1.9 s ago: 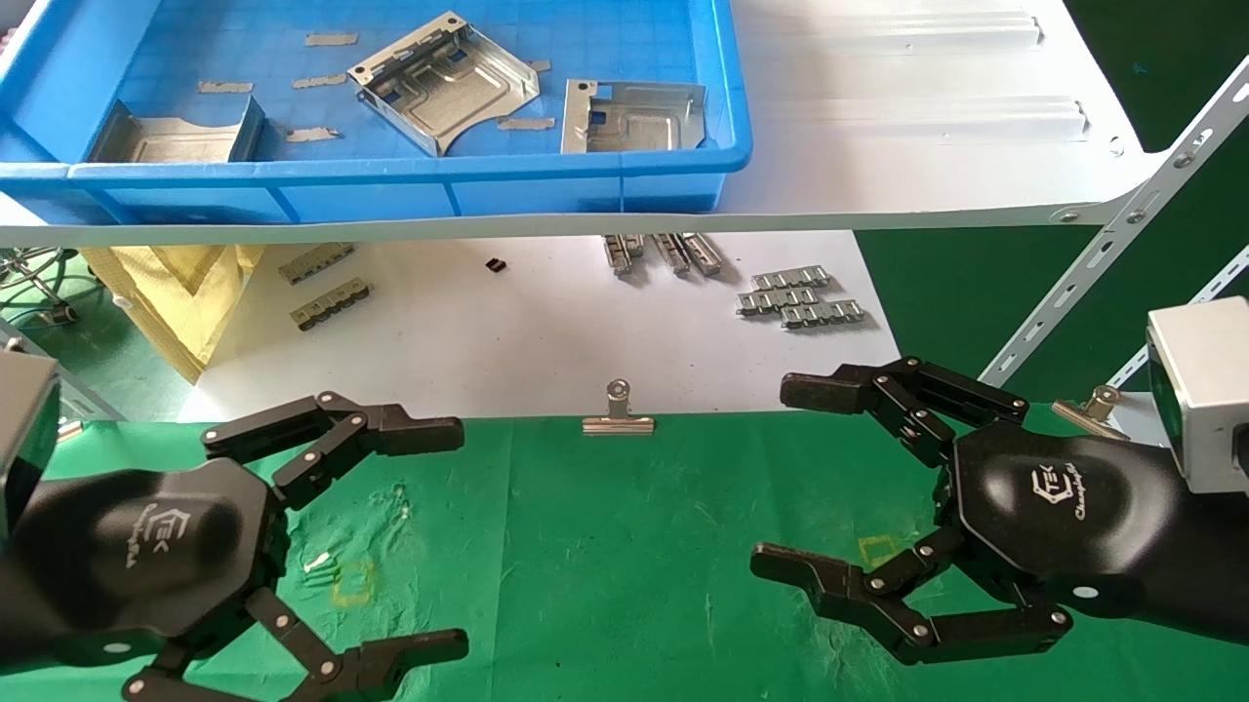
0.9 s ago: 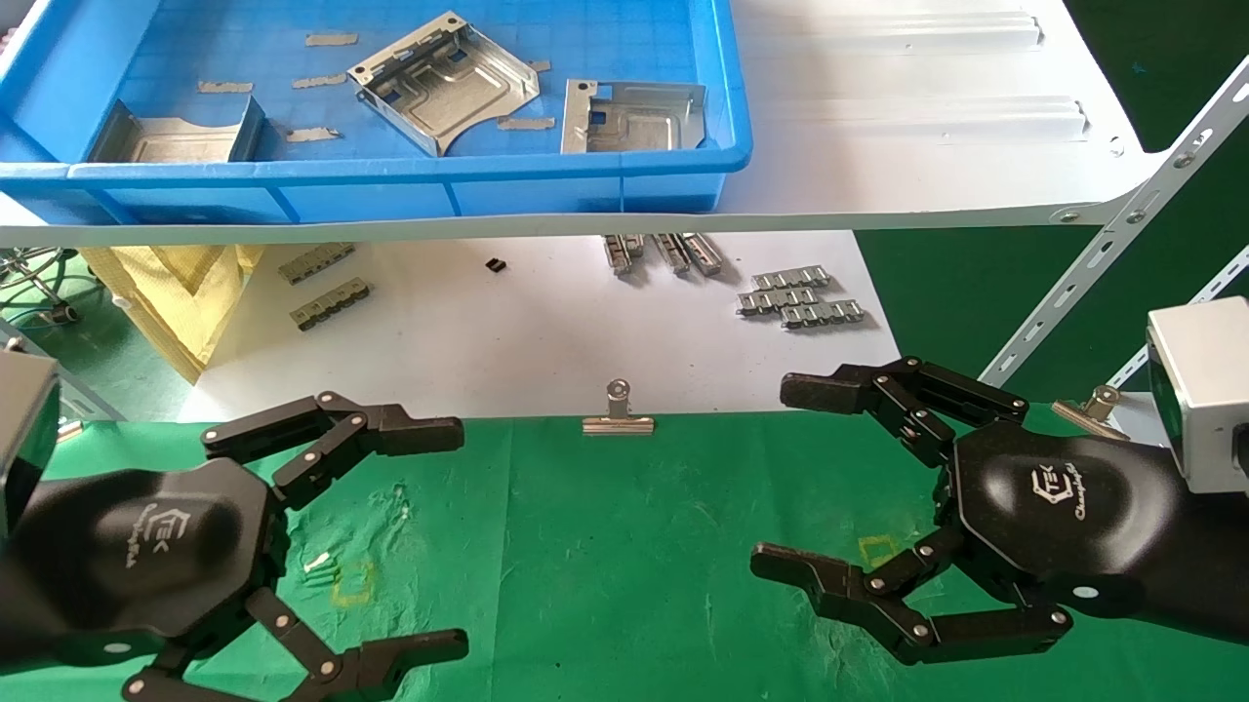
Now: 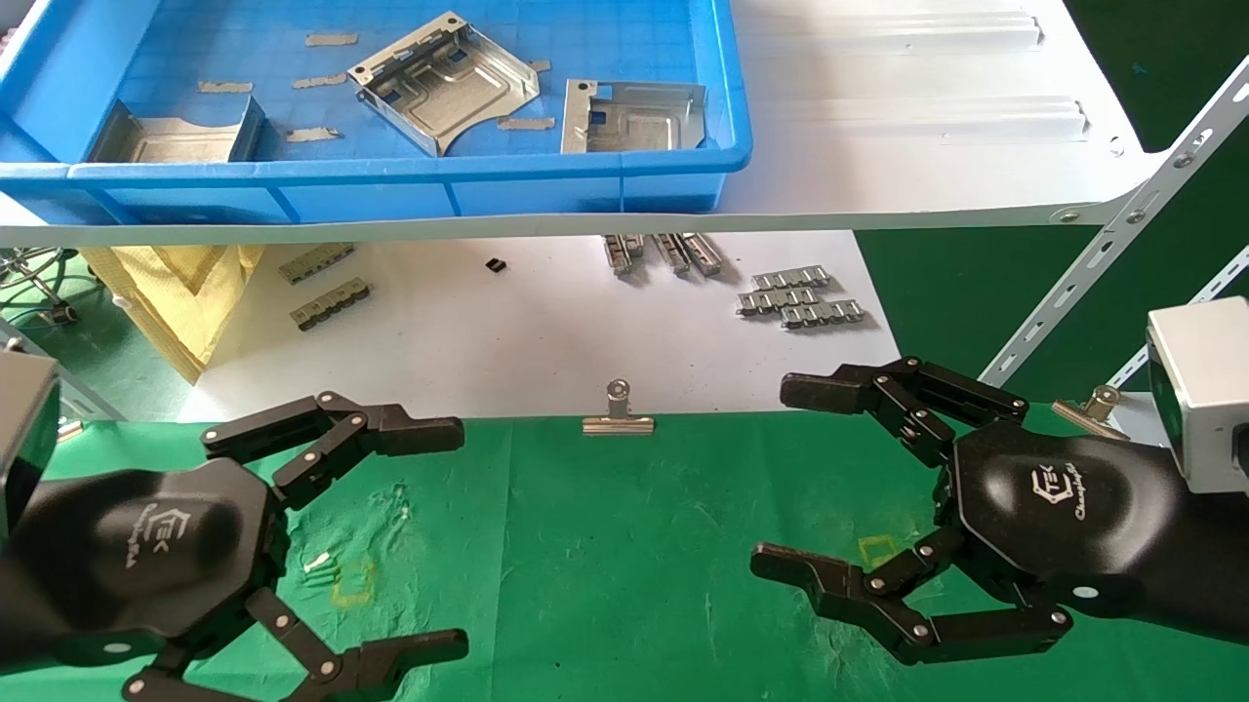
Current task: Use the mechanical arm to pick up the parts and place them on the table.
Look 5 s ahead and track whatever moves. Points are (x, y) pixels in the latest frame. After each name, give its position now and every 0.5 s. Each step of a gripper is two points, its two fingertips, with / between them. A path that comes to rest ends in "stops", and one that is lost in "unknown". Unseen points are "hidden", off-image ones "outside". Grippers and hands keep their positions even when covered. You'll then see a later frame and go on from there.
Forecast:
robot's left gripper: (461, 617)/(457, 443) (461, 617)/(457, 443) (461, 617)/(457, 443) (461, 617)/(457, 443) (461, 617)/(457, 443) (461, 617)/(457, 443) (461, 617)/(457, 443) (461, 606)/(455, 434) (475, 222)/(429, 109) (479, 6)/outside (457, 49)/(394, 4)
robot's right gripper: (766, 552)/(782, 382) (761, 544)/(776, 386) (745, 511)/(757, 405) (737, 473)/(742, 433) (738, 457)/(739, 448) stops

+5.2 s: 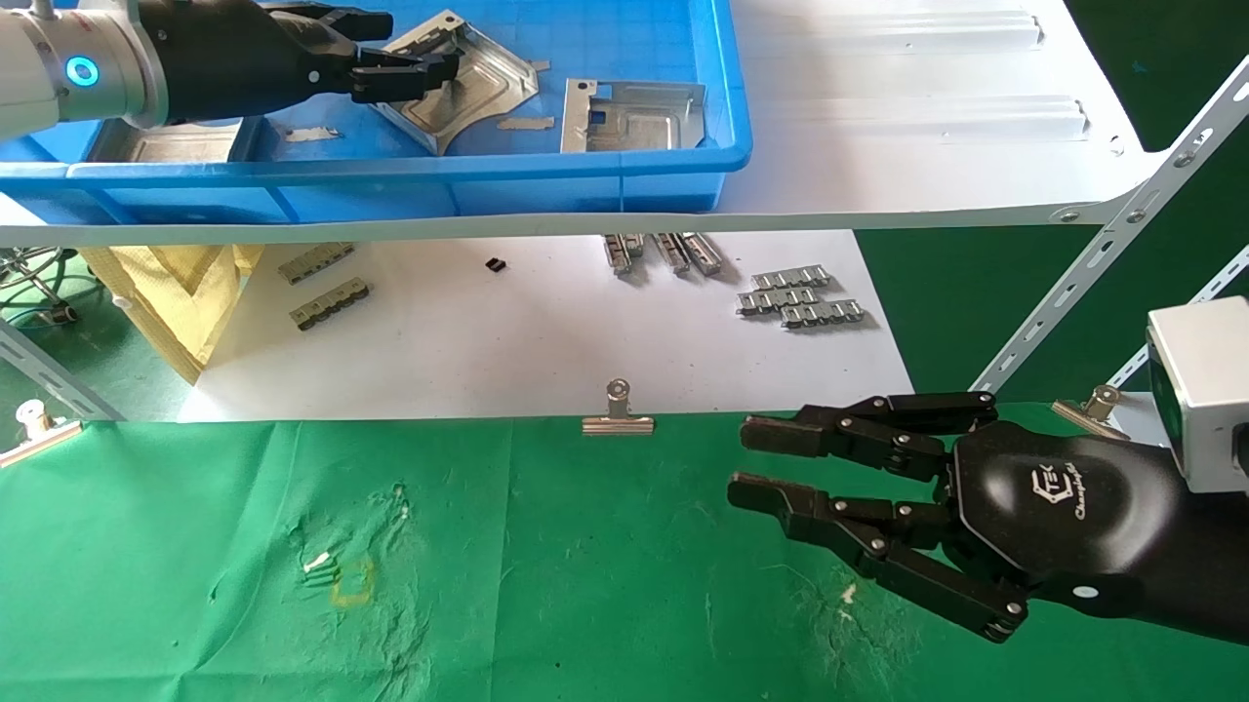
silver stamped metal bracket: (447, 82) (455, 84) (457, 33) (484, 131) (437, 356) (361, 573) stops
robot's left gripper: (455, 55)/(399, 13) (445, 48)/(415, 25) outside (475, 7)/outside (442, 329)/(441, 312) (384, 506)/(386, 492) (373, 507)/(374, 490) (378, 444)/(367, 410) (380, 453)/(358, 386) (402, 456)/(375, 367) (423, 470)/(400, 365)
robot's right gripper: (737, 470)/(741, 437) (744, 506)/(755, 408) (759, 542)/(775, 387) (766, 552)/(781, 382) stops

